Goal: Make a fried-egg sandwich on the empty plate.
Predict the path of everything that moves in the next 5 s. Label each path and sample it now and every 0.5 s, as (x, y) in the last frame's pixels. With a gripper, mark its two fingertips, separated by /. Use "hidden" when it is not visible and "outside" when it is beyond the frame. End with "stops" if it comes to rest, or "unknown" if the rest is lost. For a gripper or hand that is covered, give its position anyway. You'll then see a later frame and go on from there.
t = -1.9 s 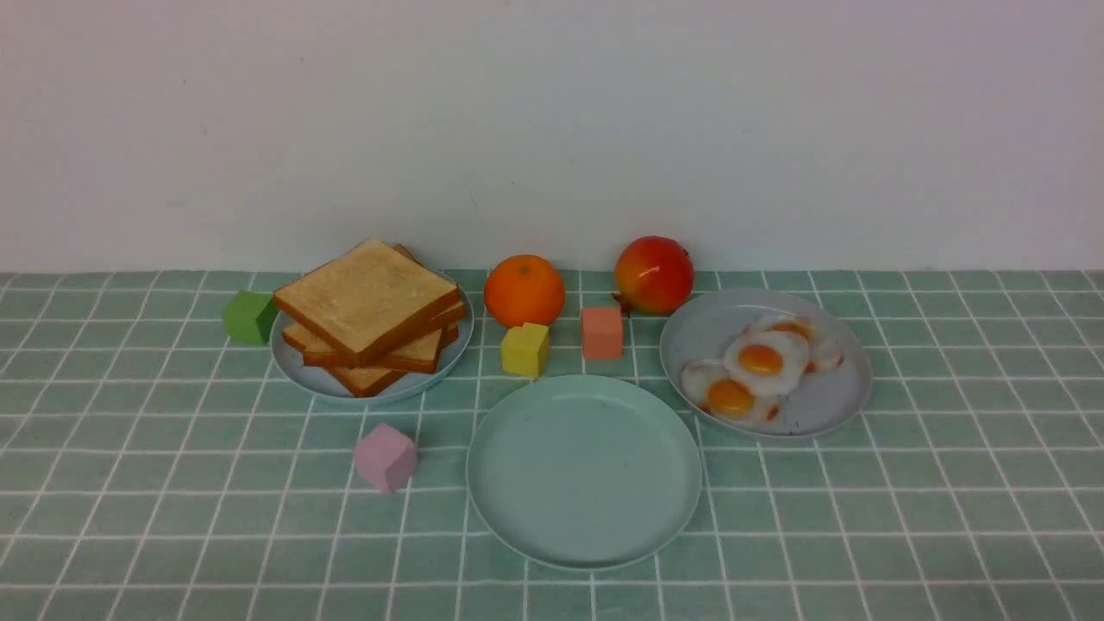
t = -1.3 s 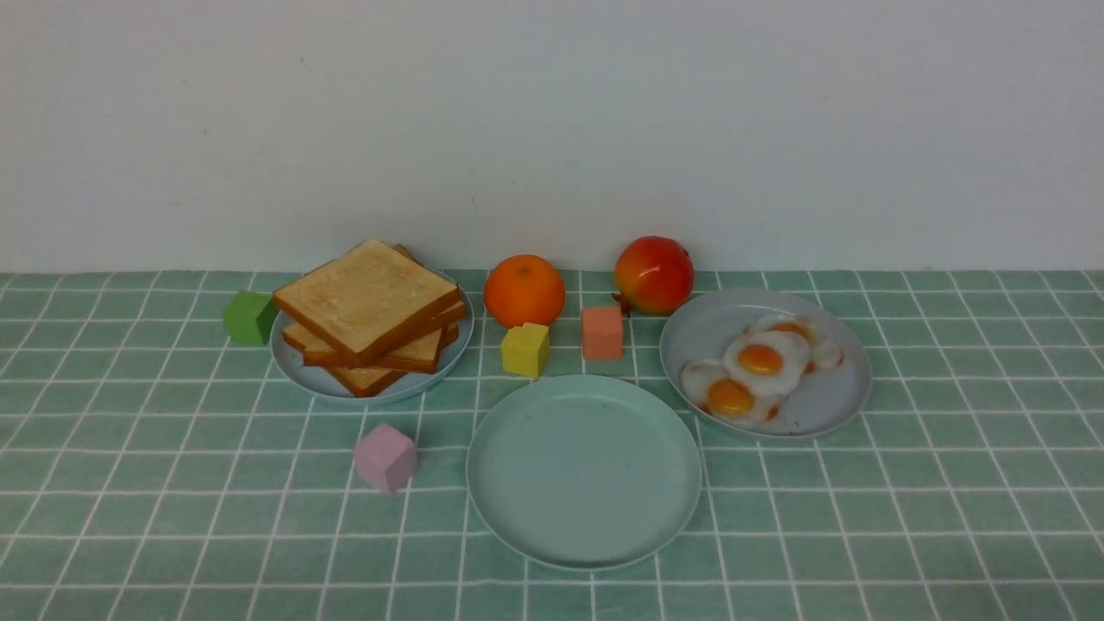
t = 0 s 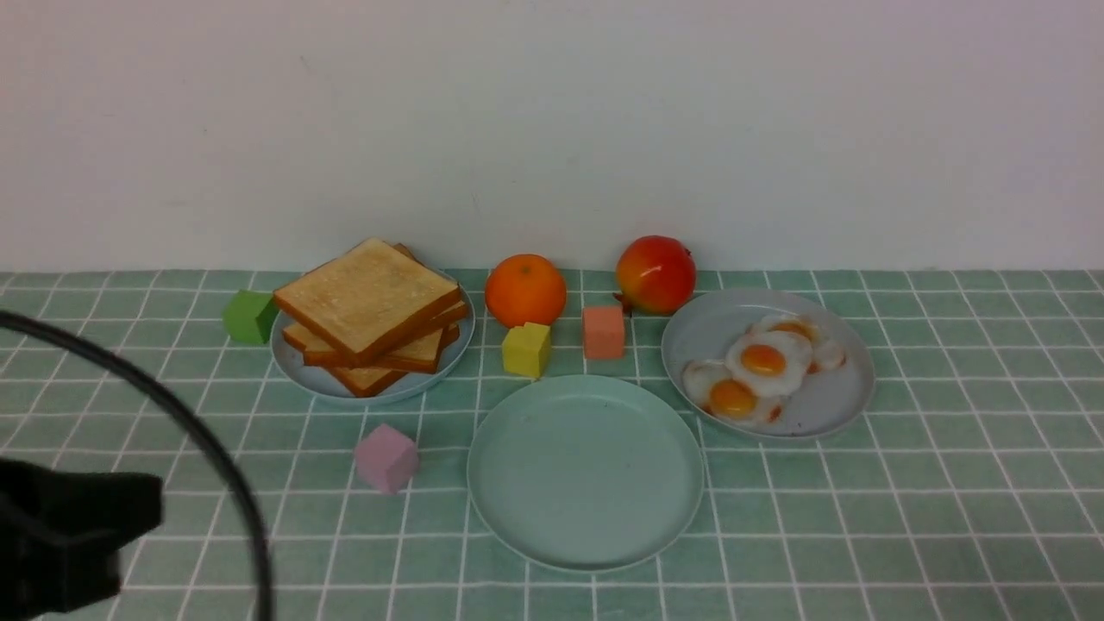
toast slice: (367, 300) (367, 300) (367, 300) (367, 300) (356, 260) (345, 221) (580, 414) (585, 443) (584, 462) (583, 473) (583, 473)
robot's left gripper: (148, 501)/(148, 501) (268, 377)/(268, 377) (373, 307)/(377, 309) (356, 334)/(393, 364) (362, 343)/(368, 348) (352, 263)/(359, 268) (542, 463)/(547, 472) (559, 497)/(566, 509) (545, 469)/(573, 512) (363, 179)/(363, 179) (34, 383)/(34, 383)
robot's right gripper: outside outside outside outside outside outside outside outside outside (926, 415)/(933, 413) (829, 385)/(850, 395)

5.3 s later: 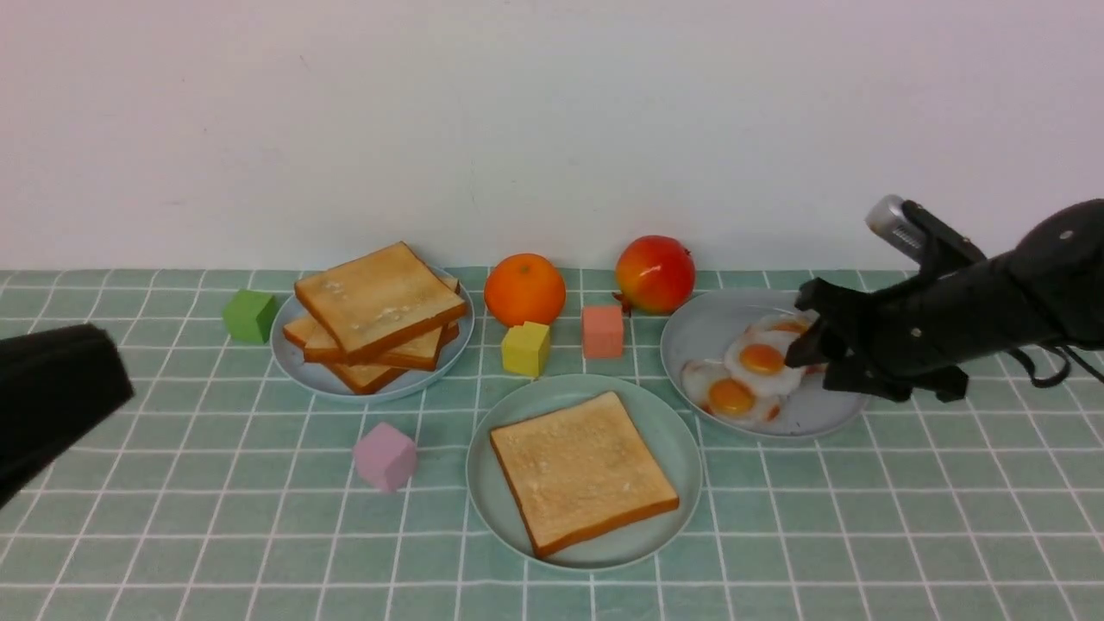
fried egg: (766, 361) (765, 360) (764, 359) (762, 347) (734, 355) (607, 455) (569, 467) (584, 465) (586, 474) stops
robot's left gripper: (114, 361)/(114, 361) (128, 357)/(128, 357) (123, 351)/(123, 351) (123, 351)/(123, 351) (137, 402)/(137, 403) (160, 499)/(161, 500) (158, 518)/(160, 520) (157, 528)/(159, 530) (247, 590)/(249, 590) (384, 352)/(384, 352) (389, 293)/(416, 312)
robot's right gripper: (789, 356)/(824, 377) (776, 354)/(810, 376) (766, 363)/(797, 388) (776, 367)/(791, 380) (785, 290)/(794, 296) (637, 450)/(647, 453) (592, 462)/(602, 466) (582, 452)/(624, 468) (849, 415)/(857, 413) (969, 396)/(971, 394) (1062, 404)/(1064, 401)

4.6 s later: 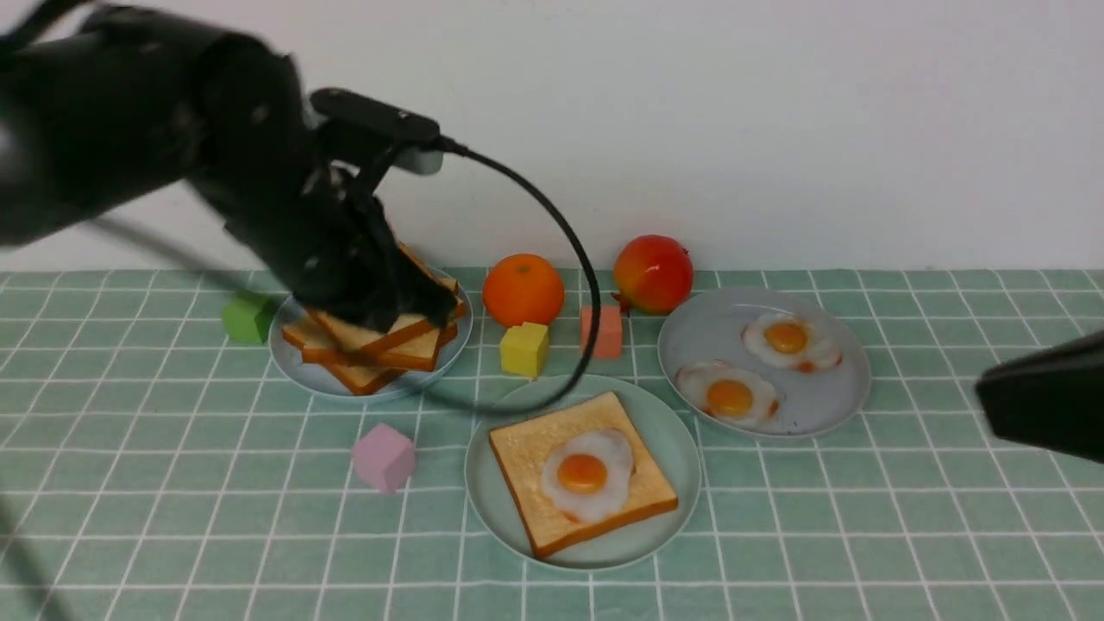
toast slice: (380, 302) (380, 302) (380, 302) (372, 294) (352, 274) (461, 361) (569, 448) (578, 452) stops
robot's left gripper: (387, 315)/(387, 315) (395, 284)/(429, 311) (402, 290)/(431, 324) (405, 306)/(426, 333) (395, 267)/(402, 274) (525, 380)/(531, 390) (607, 463)/(611, 474) (621, 478)/(625, 488) (617, 469)/(631, 502) (610, 453)/(636, 497) (527, 219)/(527, 219)
robot's right gripper: (995, 402)/(997, 400) (1062, 404)/(1064, 401) (1063, 405)/(1065, 403) (1065, 417)/(1068, 414) (1066, 421)/(1068, 418) outside outside outside outside outside outside

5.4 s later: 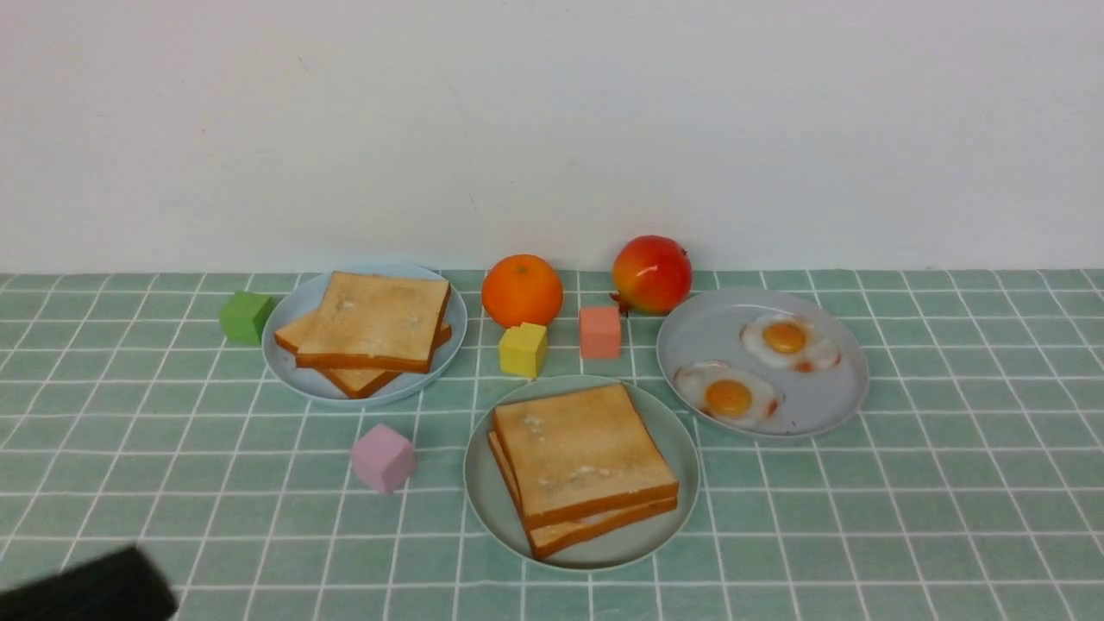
robot's left gripper: (157, 579)/(157, 579) outside outside outside outside outside outside outside outside outside outside

